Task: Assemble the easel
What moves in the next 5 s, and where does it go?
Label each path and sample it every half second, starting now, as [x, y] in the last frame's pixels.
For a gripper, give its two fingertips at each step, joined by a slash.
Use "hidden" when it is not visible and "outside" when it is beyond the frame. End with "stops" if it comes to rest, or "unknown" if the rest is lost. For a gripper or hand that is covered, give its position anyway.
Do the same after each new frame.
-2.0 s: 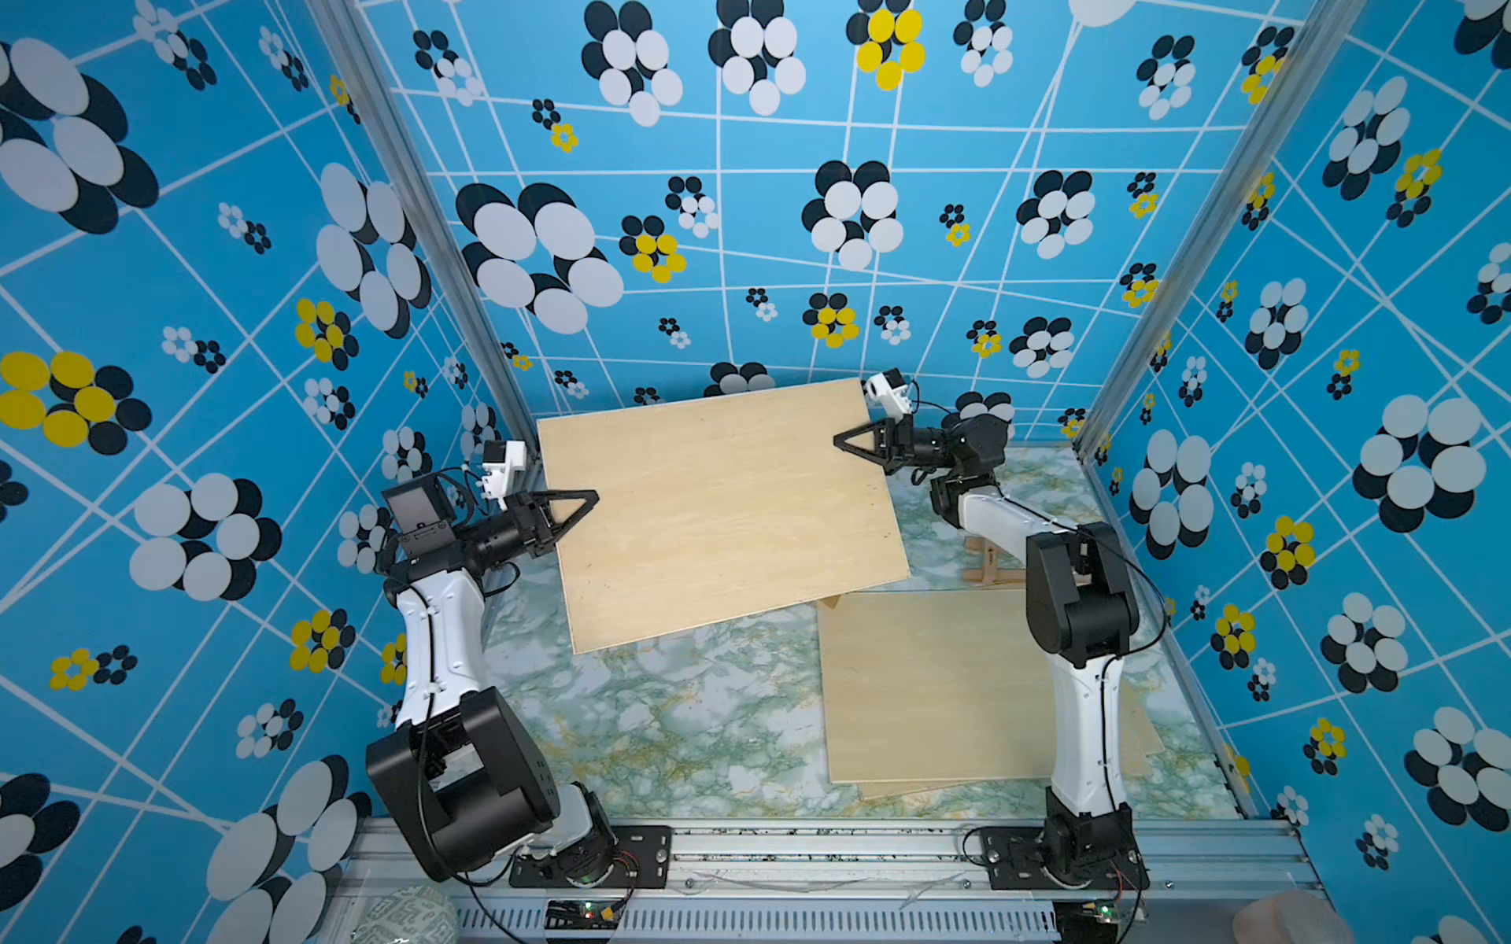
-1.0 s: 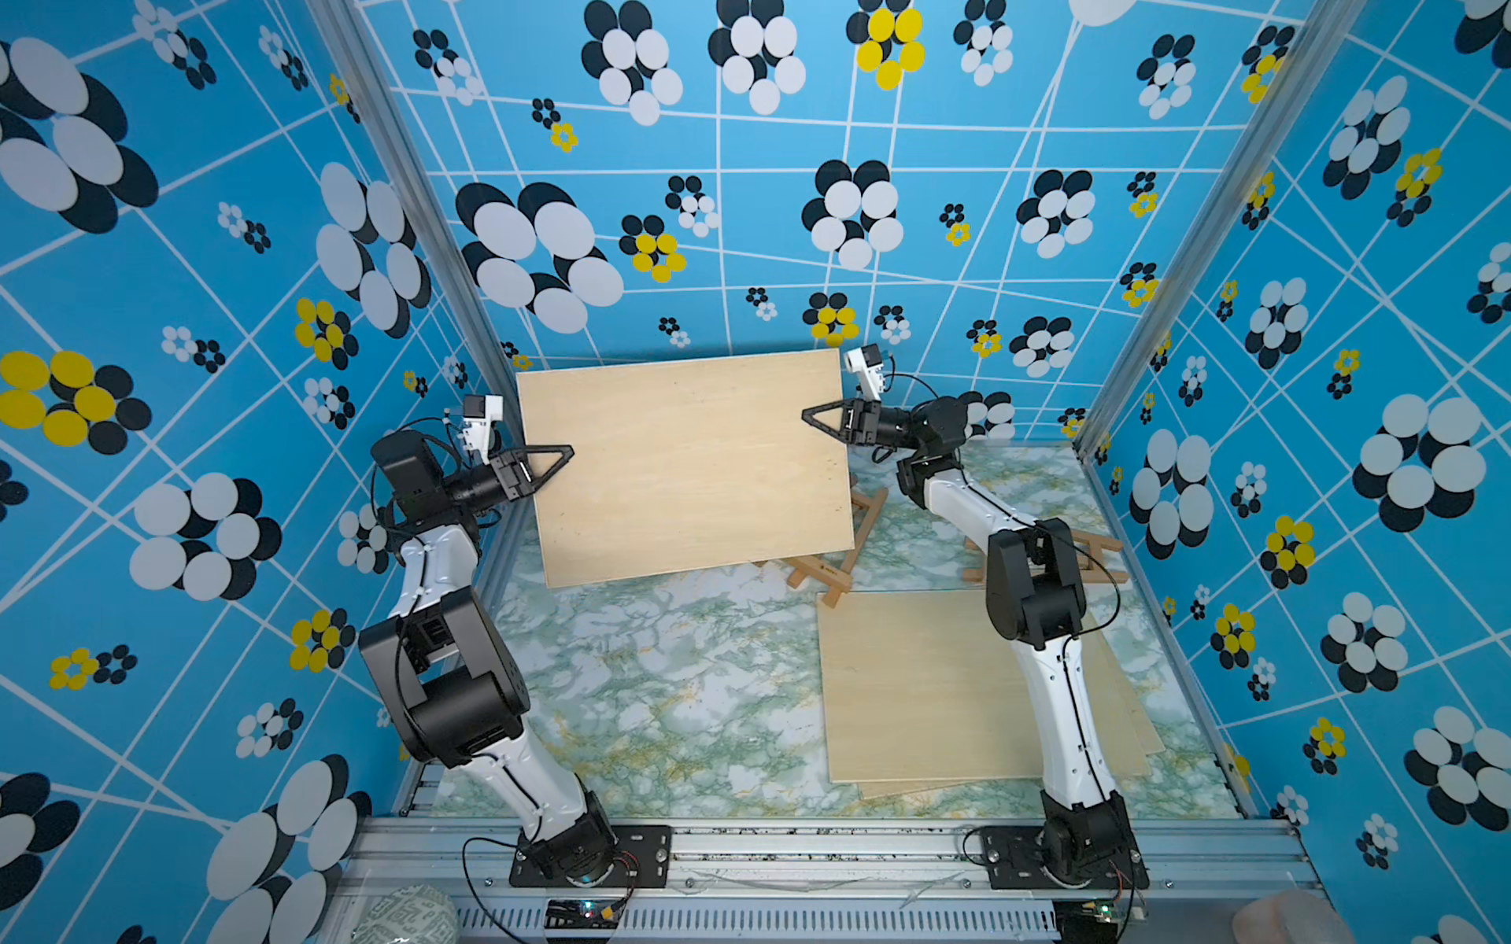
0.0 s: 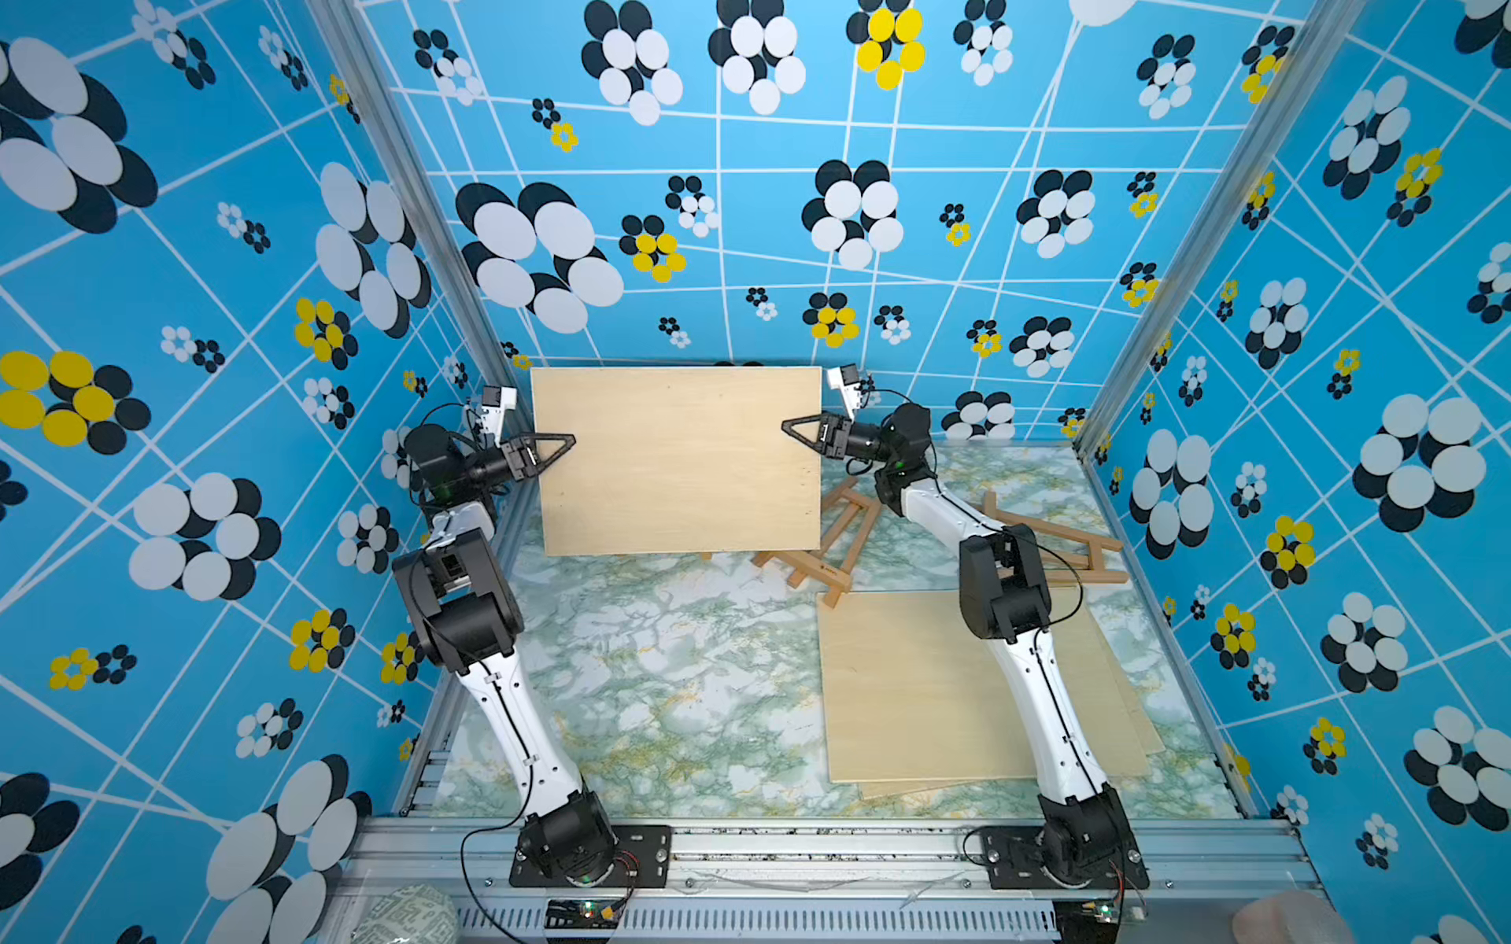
robot's left gripper: [572, 442]/[573, 443] [577, 431]/[578, 433] [576, 432]/[577, 434] [568, 423]/[570, 427] [568, 419]/[571, 425] [568, 422]/[572, 427] [535, 411]/[544, 416] [530, 413]/[542, 415] stops
robot's right gripper: [783, 424]/[782, 423] [782, 420]/[782, 420] [779, 421]/[780, 421] [779, 419]/[779, 418] [779, 414]/[780, 412] [778, 416]/[778, 415] [755, 419]/[756, 417] [755, 423]/[757, 400] [753, 434]/[757, 399] [764, 435]/[771, 399] [834, 403]/[860, 399]

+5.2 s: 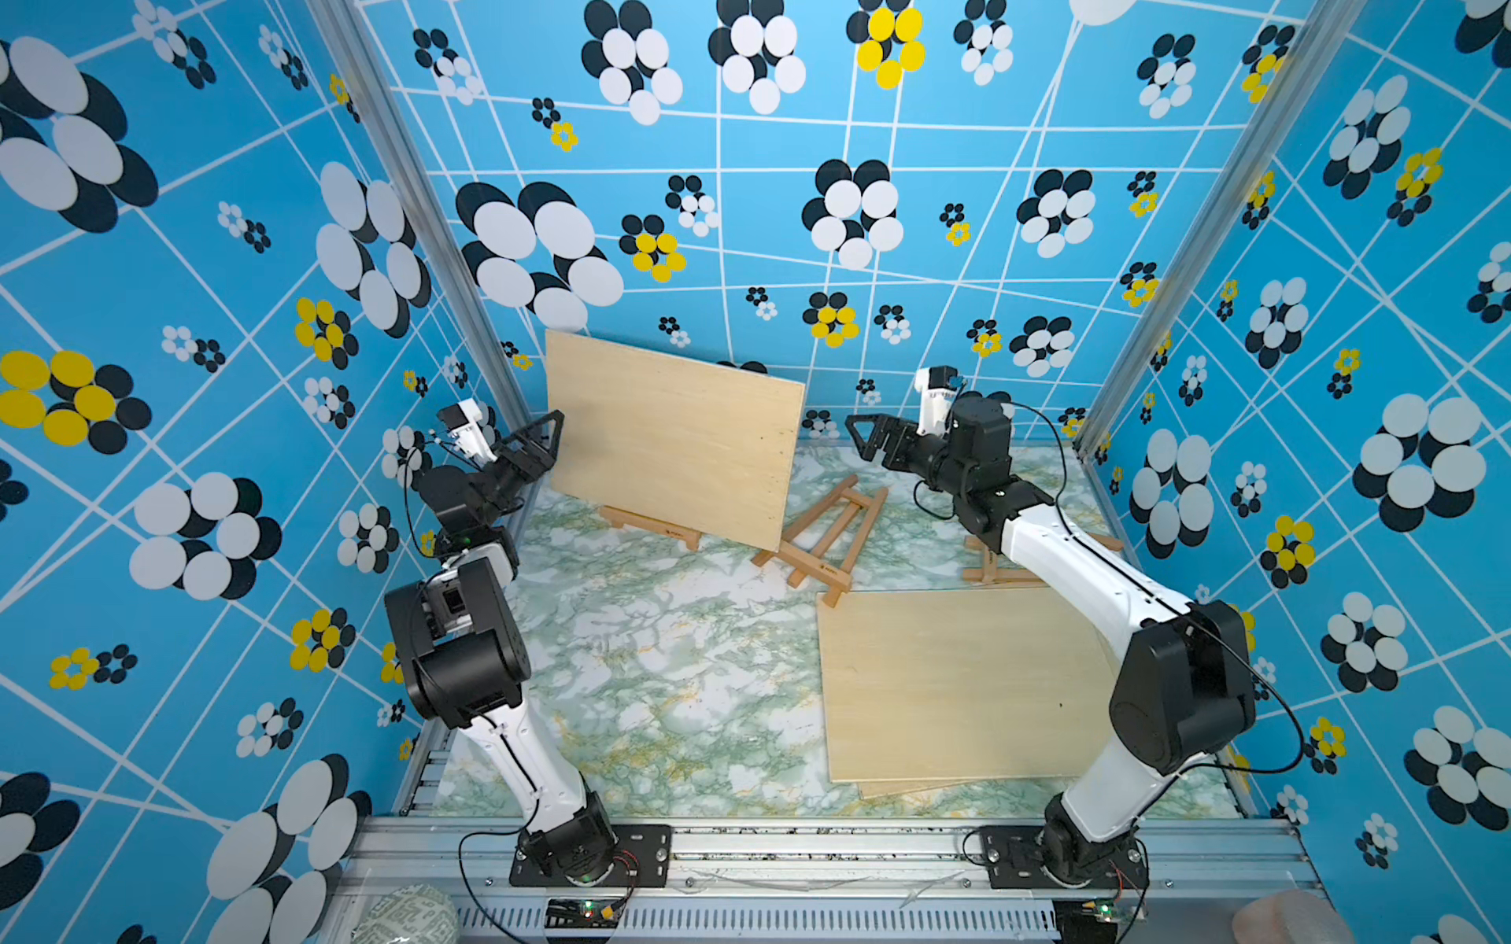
robot's left gripper: [540, 426]/[561, 420] [540, 483]/[567, 457] [540, 501]/[561, 467] [540, 500]/[561, 466] [541, 503]/[562, 469] [540, 501]/[561, 467] [541, 501]/[561, 468] [590, 497]/[617, 471] [649, 517]/[681, 500] stops
robot's right gripper: [849, 421]/[889, 429] [811, 494]/[861, 504] [805, 474]/[855, 488] [794, 464]/[845, 477] [788, 465]/[838, 477] [784, 463]/[834, 475] [788, 472]/[837, 484] [904, 486]/[934, 512] [864, 523]/[882, 543] [855, 521]/[863, 534] [867, 514]/[869, 518]

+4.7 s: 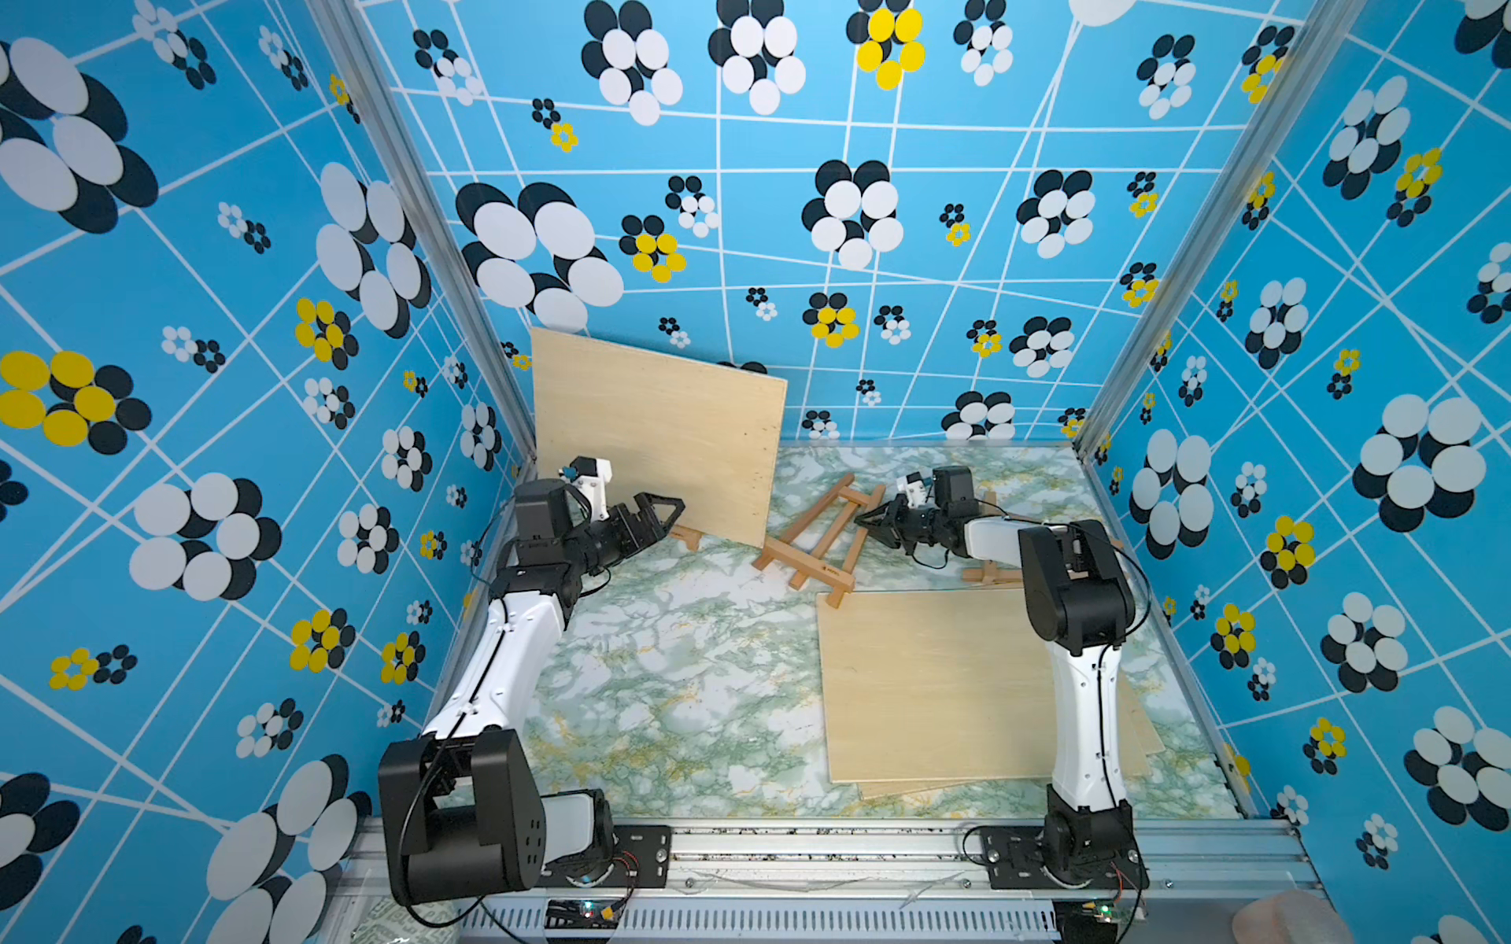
small wooden easel: [824, 536] [861, 525] [905, 475] [915, 465] [920, 463] [910, 453] [897, 441] [899, 447] [909, 454] stops
robot's left gripper: [647, 522]/[680, 505] [644, 524]/[677, 506] [646, 525]/[679, 507] [651, 528]/[685, 512] [701, 540]/[740, 536] [777, 554]/[813, 566] [812, 541]/[844, 554] [825, 520]/[857, 532] [833, 508]/[864, 518] [824, 508]/[856, 514] [731, 532]/[766, 541]
robot's right gripper: [858, 520]/[860, 525] [890, 510]/[892, 514] [933, 443]/[938, 444] [896, 451]/[900, 449] [938, 454]/[942, 455] [967, 411]/[968, 415] [959, 403]/[957, 409] [955, 413]/[951, 419] [981, 418]/[975, 424] [972, 425]/[967, 431] [967, 411]/[967, 415]

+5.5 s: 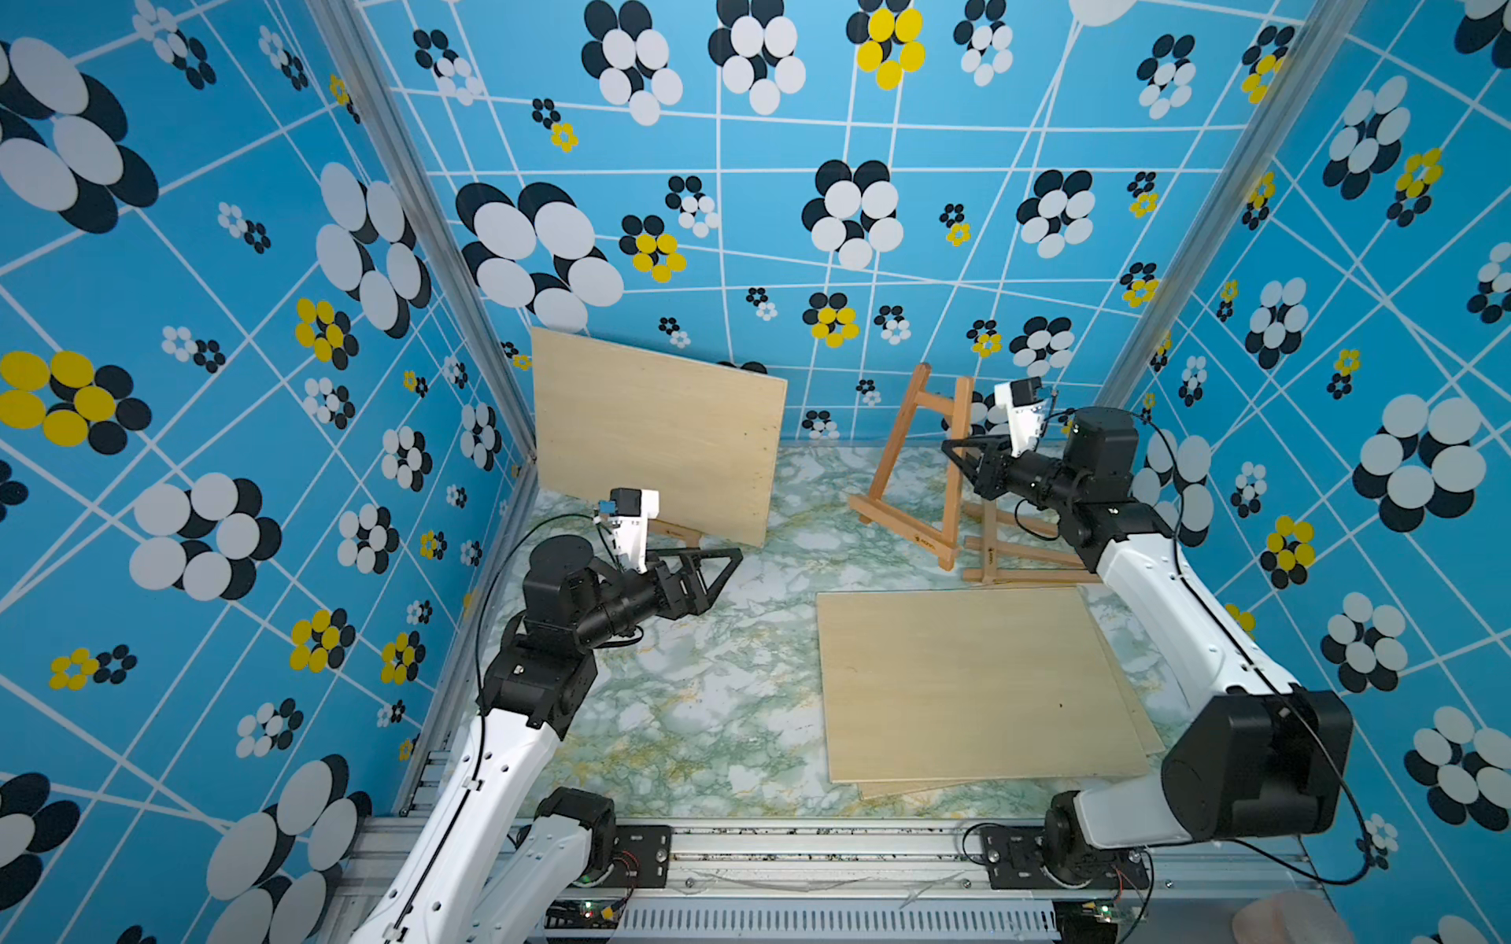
small wooden easel: [916, 467] [875, 484] [846, 468] stops
robot's left gripper: [701, 553]/[736, 559] [701, 556]/[737, 559] [703, 552]/[740, 552] [701, 547]/[739, 548] [702, 547]/[740, 546] [703, 546]/[741, 545] [705, 544]/[742, 542] [706, 544]/[743, 539] [716, 589]/[755, 574] [765, 635]/[807, 622] [811, 651]/[854, 642]
robot's right gripper: [943, 445]/[948, 443] [897, 455]/[898, 452] [866, 451]/[867, 449] [860, 447]/[861, 445] [868, 458]/[869, 455] [870, 455]/[870, 453] [874, 475]/[884, 464] [935, 430]/[971, 431] [982, 519]/[1028, 544] [1024, 593]/[1081, 626] [1068, 643]/[1128, 682]

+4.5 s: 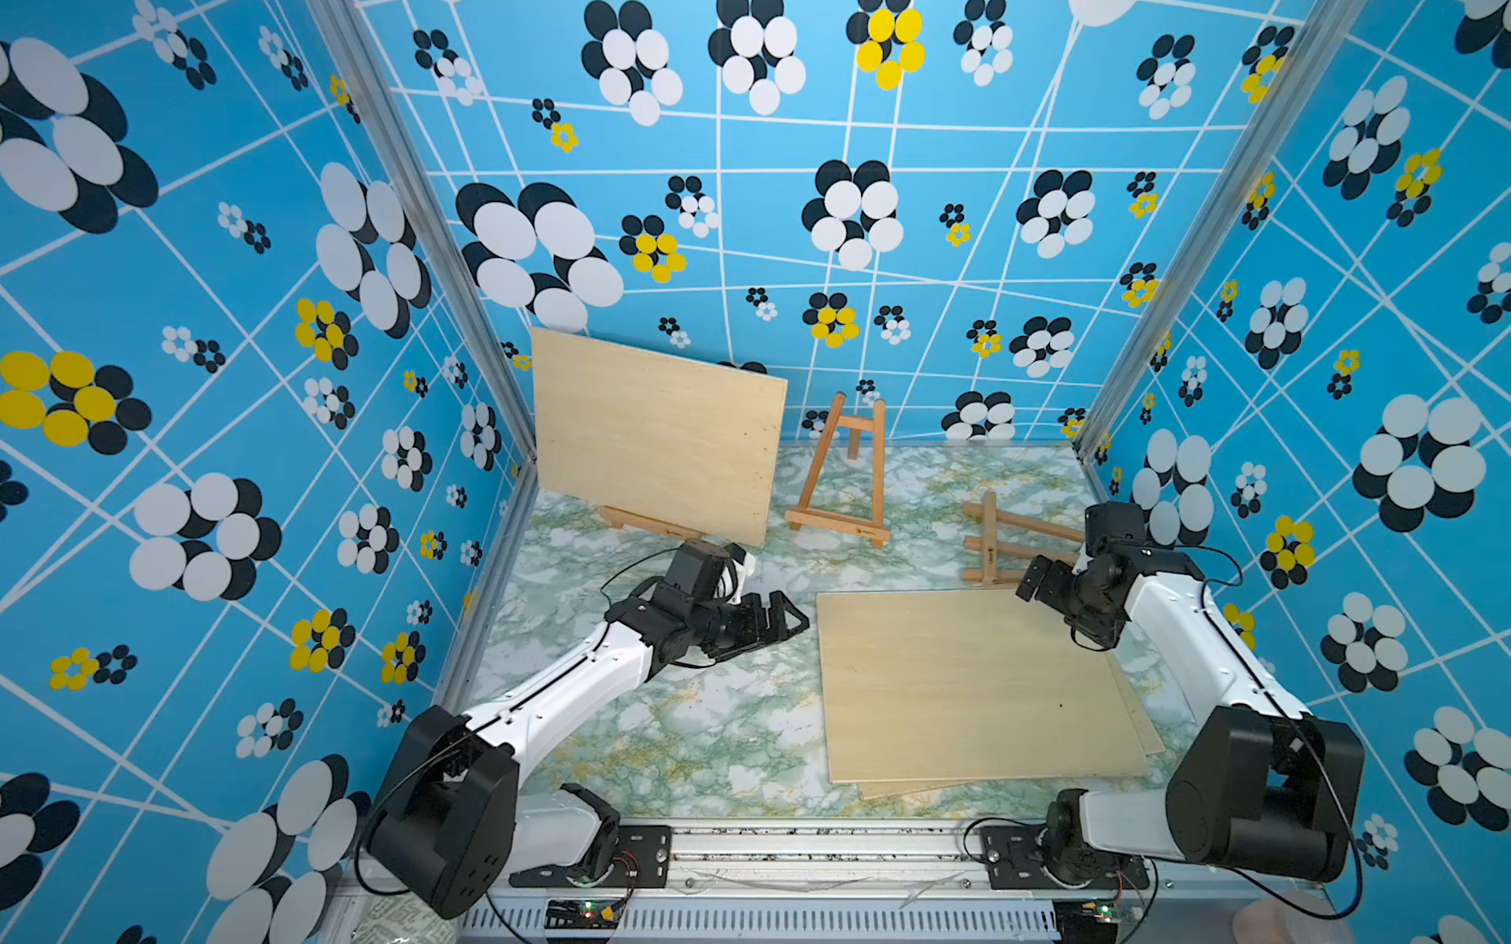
plywood board: [968, 682] [968, 682] [968, 682] [968, 682] [967, 682] [960, 680] [943, 675] [924, 680] [908, 686] [893, 685] [865, 679]
robot's left gripper: [765, 635]/[806, 622] [811, 651]/[854, 642] [818, 659]/[863, 652] [812, 670]/[858, 663] [812, 677]/[856, 670] [819, 676]/[861, 669] [805, 669]/[843, 658] [783, 683]/[819, 671] [768, 703]/[802, 686] [759, 700]/[794, 680] [742, 684]/[778, 665]
robot's right gripper: [1024, 593]/[1081, 626] [1068, 643]/[1128, 682] [1060, 647]/[1118, 684] [1062, 642]/[1120, 678] [1056, 634]/[1109, 672] [1050, 634]/[1101, 670] [1026, 625]/[1077, 657] [1005, 617]/[1050, 650] [991, 613]/[1030, 647] [983, 610]/[1019, 644] [962, 628]/[997, 662]

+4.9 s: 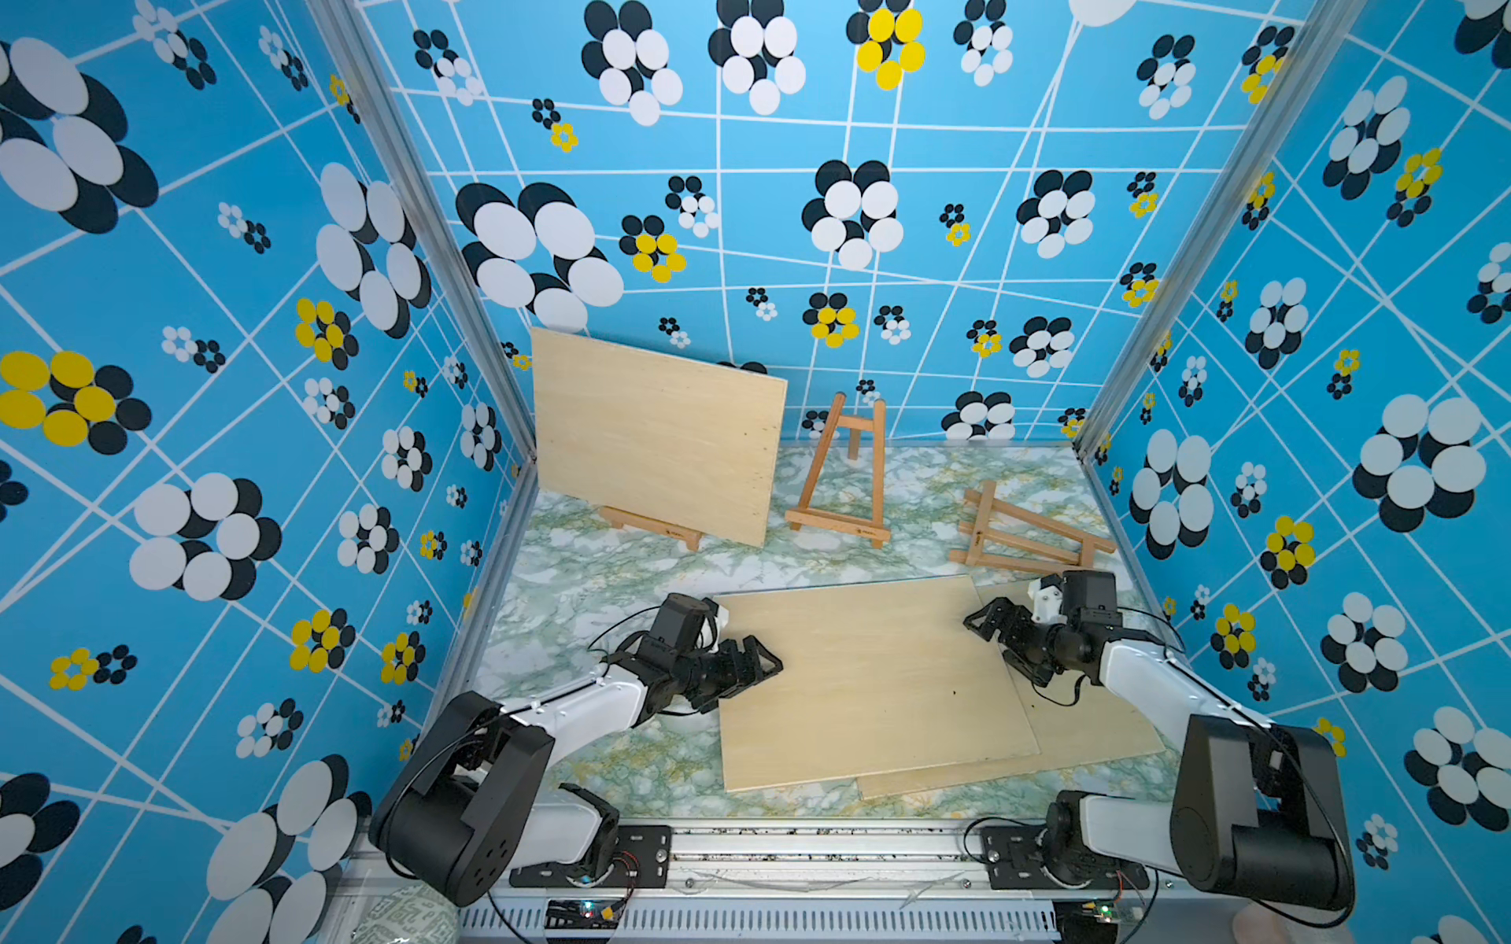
plywood board: [866, 677] [857, 684] [850, 682] [843, 680] [837, 675] [828, 673] [822, 668] [822, 665] [822, 661] stops
robot's left gripper: [746, 682]/[781, 662] [732, 690]/[769, 670] [731, 692]/[764, 670] [732, 675]/[756, 654] [741, 659]/[754, 644] [729, 650]/[742, 630] [717, 645]/[732, 618] [719, 640]/[726, 625] [721, 633]/[722, 631] stops
robot's right gripper: [964, 626]/[1000, 659] [957, 632]/[993, 667] [953, 630]/[986, 666] [949, 628]/[981, 664] [945, 629]/[974, 664] [938, 633]/[963, 668] [935, 633]/[959, 670] [934, 633]/[957, 670] [934, 633]/[956, 670] [933, 631]/[956, 669] [947, 625]/[977, 652]

